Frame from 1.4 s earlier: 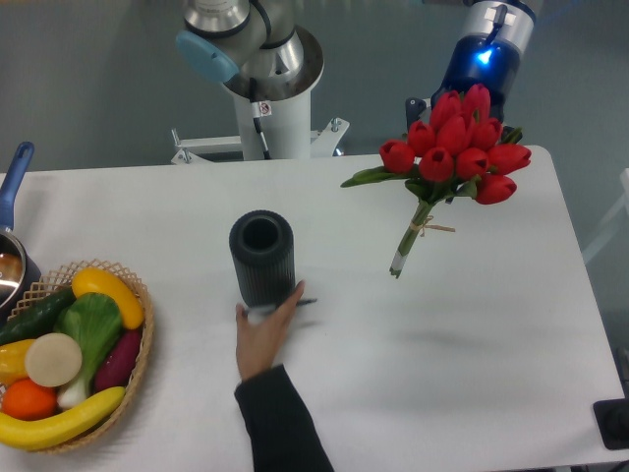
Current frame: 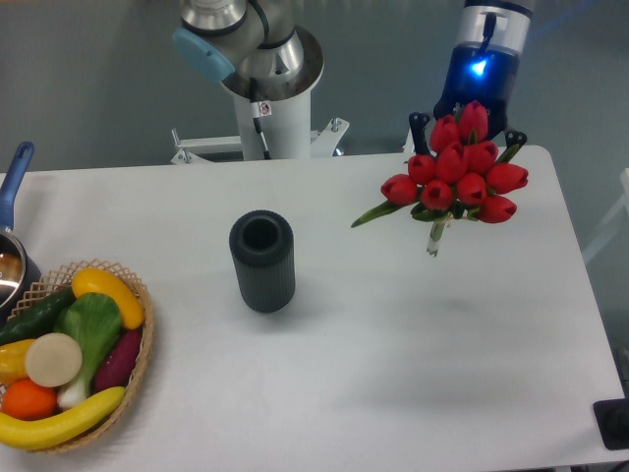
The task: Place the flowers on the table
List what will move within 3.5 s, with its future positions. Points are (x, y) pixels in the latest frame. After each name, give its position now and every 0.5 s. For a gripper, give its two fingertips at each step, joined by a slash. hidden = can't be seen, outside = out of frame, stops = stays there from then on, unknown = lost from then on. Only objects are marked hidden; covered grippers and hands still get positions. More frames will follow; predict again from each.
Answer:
red tulip bouquet: (452, 179) (452, 202) (446, 232) (437, 264) (430, 291) (426, 302) stops
gripper: (462, 209)/(433, 202) (469, 212)/(443, 207) (478, 231)/(455, 223) (466, 268)/(446, 257) (448, 287)/(428, 275) (445, 293)/(421, 277) (476, 286)/(429, 259) (520, 235)/(463, 215)

